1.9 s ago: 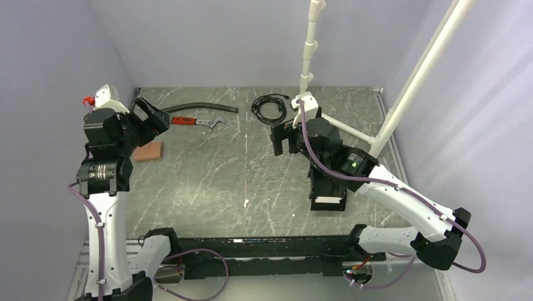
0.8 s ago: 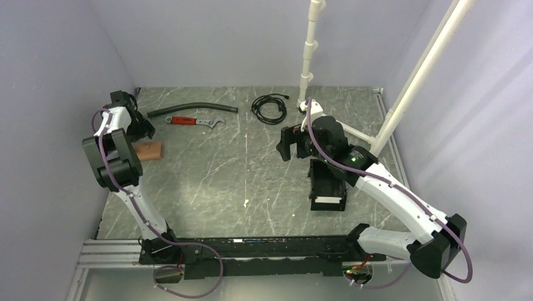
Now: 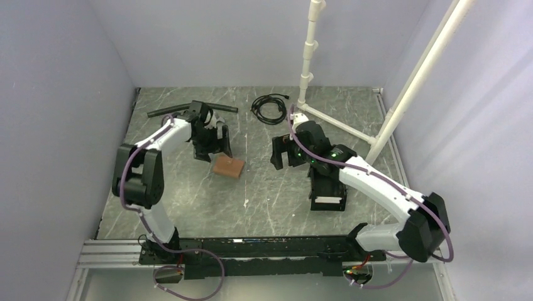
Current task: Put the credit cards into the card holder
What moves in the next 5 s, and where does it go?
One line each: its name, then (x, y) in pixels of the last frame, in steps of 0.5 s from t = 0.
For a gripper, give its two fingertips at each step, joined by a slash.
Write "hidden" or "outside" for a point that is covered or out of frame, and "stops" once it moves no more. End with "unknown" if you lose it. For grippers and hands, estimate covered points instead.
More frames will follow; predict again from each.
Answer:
brown leather card holder: (228, 166) (229, 167) (230, 167) (230, 167) (230, 166) (231, 168) (235, 171) (235, 170) (239, 167) (243, 165) (244, 161)
robot's left gripper: (210, 160)/(230, 155) (215, 167)/(218, 165) (222, 164)/(222, 164) (223, 165)/(223, 165) (222, 164)/(222, 164) (220, 165)/(224, 162) (211, 172)/(225, 162) (214, 175)/(226, 165) (222, 188)/(229, 179) (229, 178)/(231, 175) (230, 164)/(230, 164)
robot's right gripper: (272, 159)/(294, 153) (245, 171)/(257, 160) (231, 166)/(236, 155) (229, 165)/(231, 159) (234, 150)/(234, 150) (248, 156)/(248, 156) (234, 148)/(234, 148) (241, 144)/(241, 144) (261, 148)/(261, 148) (261, 150)/(261, 150) (261, 155)/(272, 153)

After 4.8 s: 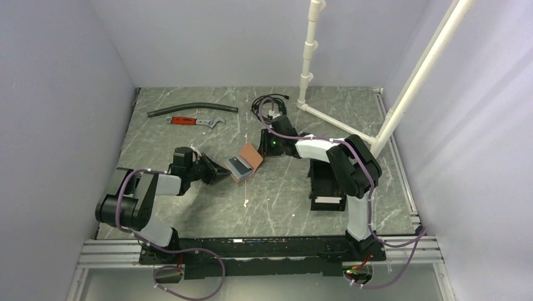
brown leather card holder: (244, 162) (246, 159) (247, 158) (247, 159) (246, 159) (246, 157) (247, 156) (245, 160) (244, 165) (240, 169) (233, 175)
robot's left gripper: (230, 171)/(230, 171) (232, 158)/(232, 158) (232, 161)/(232, 161) (232, 161)/(232, 161) (232, 160)/(232, 160) (231, 160)/(231, 160) (232, 160)/(235, 157) (233, 157)/(234, 156) (234, 161)/(234, 161) (225, 166)/(225, 166) (211, 178)/(217, 175)
robot's right gripper: (258, 153)/(264, 153) (262, 151)/(277, 147) (237, 157)/(247, 152) (235, 161)/(245, 155) (237, 156)/(240, 155) (253, 148)/(256, 148) (256, 151)/(259, 152) (254, 160)/(257, 160) (250, 170)/(254, 171) (260, 166)/(269, 165) (237, 172)/(239, 172)

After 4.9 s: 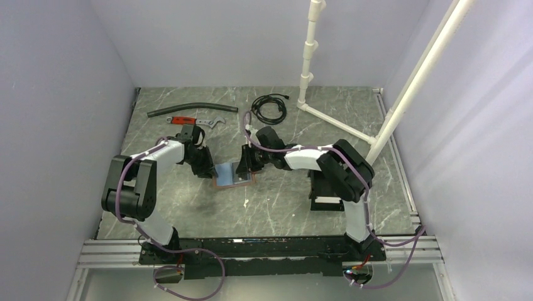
robot's left gripper: (214, 177)/(217, 175) (219, 161)/(223, 159) (217, 182)/(223, 178) (215, 148)/(230, 144) (218, 158)/(233, 158) stops
robot's right gripper: (236, 171)/(239, 171) (238, 173)/(241, 173) (245, 175)/(251, 173) (296, 160)/(320, 167) (338, 187)/(355, 207) (334, 190)/(348, 209) (330, 194)/(344, 212) (330, 198)/(341, 214) (332, 199)/(341, 212) (334, 200)/(340, 210) (334, 201)/(338, 208)

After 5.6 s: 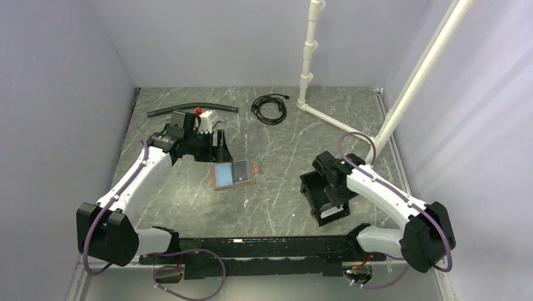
black plastic bin: (325, 197) (325, 197) (325, 197) (323, 196) (322, 195) (320, 194) (319, 192) (317, 191) (316, 190) stops
stack of credit cards: (331, 210) (331, 210) (331, 210) (328, 208) (326, 206) (323, 204) (321, 203) (318, 201) (315, 199) stops
robot's left gripper: (217, 159)/(232, 159) (217, 159)/(232, 159) (218, 160)/(233, 160) (218, 160)/(233, 160) (235, 164)/(248, 164) (282, 183)/(296, 178) (290, 184)/(305, 180) (304, 176)/(316, 174) (305, 173)/(306, 173) (301, 166)/(301, 166) (294, 162)/(294, 162)
robot's right gripper: (336, 203)/(336, 203) (336, 203)/(336, 205) (332, 199)/(344, 214) (324, 195)/(340, 213) (322, 193)/(341, 211) (325, 195)/(344, 212) (326, 195)/(345, 212) (332, 193)/(351, 210) (327, 193)/(345, 211) (314, 186)/(334, 200) (310, 181)/(332, 188)

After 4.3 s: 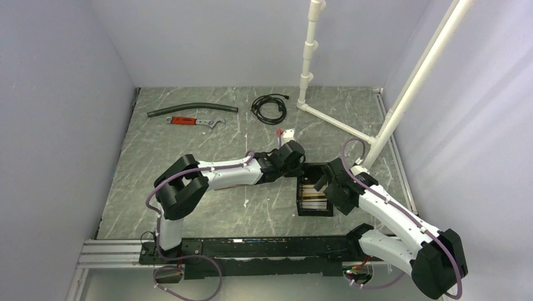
black plastic bin: (315, 190) (313, 188) (312, 187) (310, 186) (309, 185) (307, 184) (306, 183) (305, 181) (303, 180) stops
stack of credit cards: (314, 198) (313, 196) (312, 195) (312, 193) (311, 191) (310, 190) (309, 188) (309, 187) (308, 185) stops
robot's left gripper: (302, 169)/(302, 169) (297, 164)/(297, 164) (298, 161)/(298, 161) (297, 161)/(309, 163) (277, 177)/(290, 178) (273, 195)/(284, 195) (284, 200)/(293, 200) (285, 192)/(291, 192) (288, 189)/(293, 189) stops
robot's right gripper: (320, 189)/(339, 206) (310, 182)/(331, 192) (305, 174)/(327, 173) (303, 178)/(321, 163) (308, 185)/(317, 170) (308, 185)/(316, 173) (306, 184)/(313, 173) (313, 178)/(322, 170) (312, 177)/(324, 165) (310, 179)/(320, 168) (317, 164)/(323, 159)

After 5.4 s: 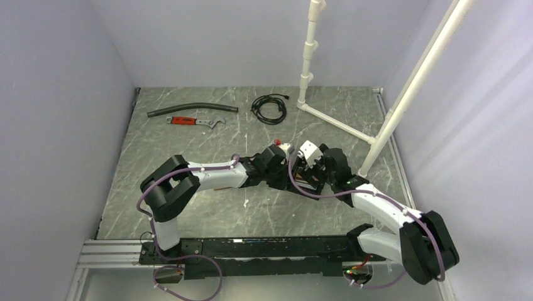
black plastic bin: (299, 177) (300, 176) (300, 175) (301, 175) (302, 174) (302, 173) (303, 172) (304, 171) stops
robot's left gripper: (288, 186)/(291, 187) (288, 188)/(290, 189) (280, 186)/(285, 189) (284, 175)/(294, 177) (287, 168)/(290, 169) (287, 172)/(289, 172) (285, 171)/(288, 171) (277, 162)/(287, 163) (267, 156)/(278, 155) (269, 157)/(279, 156) (271, 161)/(281, 160)
robot's right gripper: (308, 173)/(322, 157) (309, 178)/(318, 160) (308, 170)/(320, 152) (314, 169)/(330, 153) (307, 172)/(316, 158) (302, 171)/(310, 155) (300, 170)/(307, 154) (303, 174)/(310, 157) (301, 177)/(307, 161) (306, 165)/(309, 159) (310, 154)/(313, 150)

